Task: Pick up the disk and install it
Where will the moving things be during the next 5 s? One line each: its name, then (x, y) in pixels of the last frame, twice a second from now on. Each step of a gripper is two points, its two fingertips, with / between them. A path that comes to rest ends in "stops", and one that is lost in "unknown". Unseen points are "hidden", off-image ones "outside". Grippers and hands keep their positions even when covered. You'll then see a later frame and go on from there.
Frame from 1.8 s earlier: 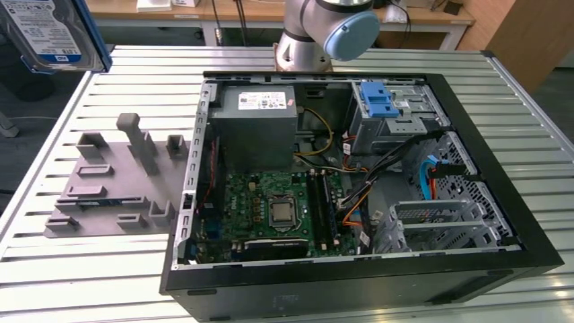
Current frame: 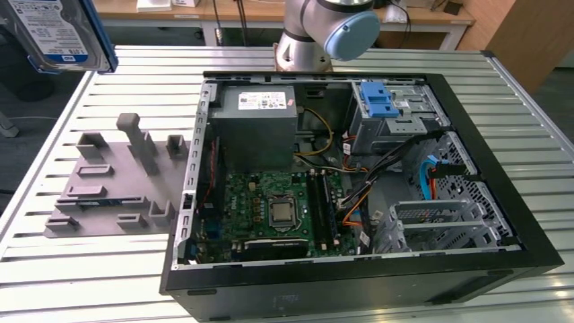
hard disk in blue caddy: (56, 32) (57, 32) (60, 32) (62, 32) (65, 32) (67, 32) (69, 32) (72, 32) (75, 32) (77, 32) (80, 32)

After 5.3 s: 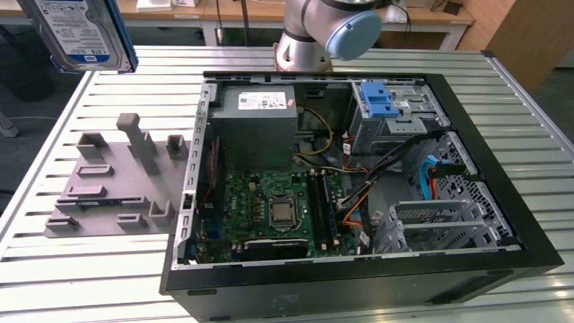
hard disk in blue caddy: (82, 32) (84, 32) (87, 32) (90, 32) (92, 32) (95, 32) (98, 32) (101, 32) (103, 32) (107, 32) (110, 32)

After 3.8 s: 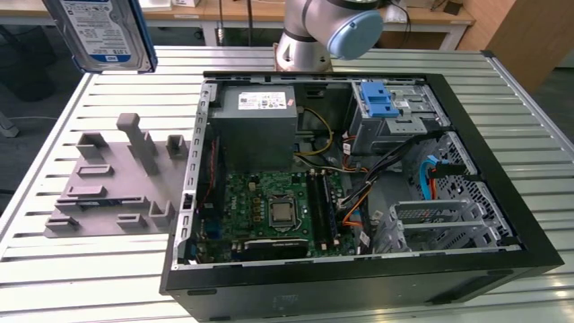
hard disk in blue caddy: (102, 32) (105, 32) (108, 32) (111, 32) (114, 32) (118, 32) (121, 32) (124, 32) (127, 32) (130, 32) (133, 32)

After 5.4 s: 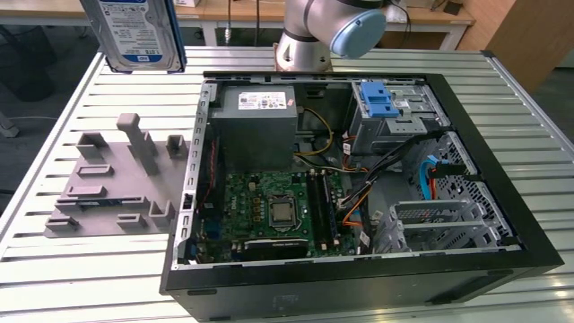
hard disk in blue caddy: (135, 32) (138, 32) (141, 32) (144, 32) (147, 32) (149, 32) (152, 32) (154, 32) (157, 32) (160, 32) (163, 32)

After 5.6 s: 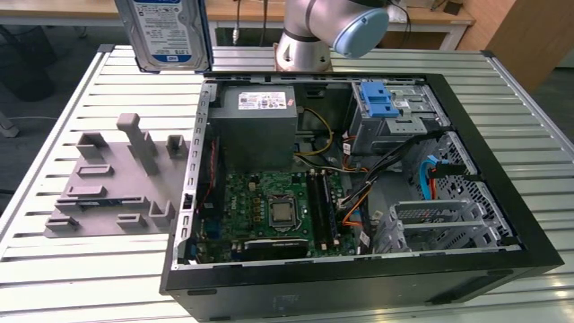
hard disk in blue caddy: (166, 32) (169, 32) (172, 32) (175, 32) (178, 32) (181, 32) (184, 32) (187, 32) (191, 32) (196, 32) (200, 32)
gripper: outside outside outside outside outside outside outside outside outside outside outside/(166, 0)

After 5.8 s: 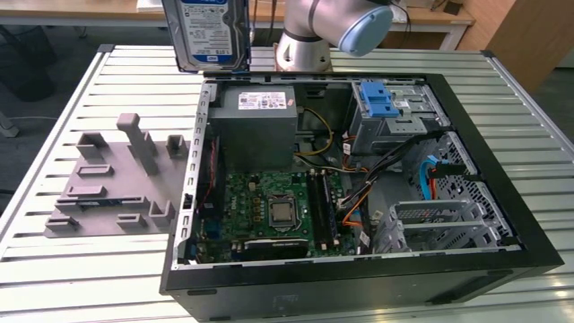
hard disk in blue caddy: (207, 32) (211, 32) (216, 32) (220, 32) (224, 32) (228, 32) (233, 32) (238, 32) (244, 32) (250, 32) (253, 32)
gripper: outside/(178, 0) outside/(183, 0) outside/(187, 0) outside/(192, 0) outside/(197, 1) outside/(201, 1) outside/(207, 1) outside/(214, 1) outside/(220, 1) outside/(225, 1) outside/(230, 1)

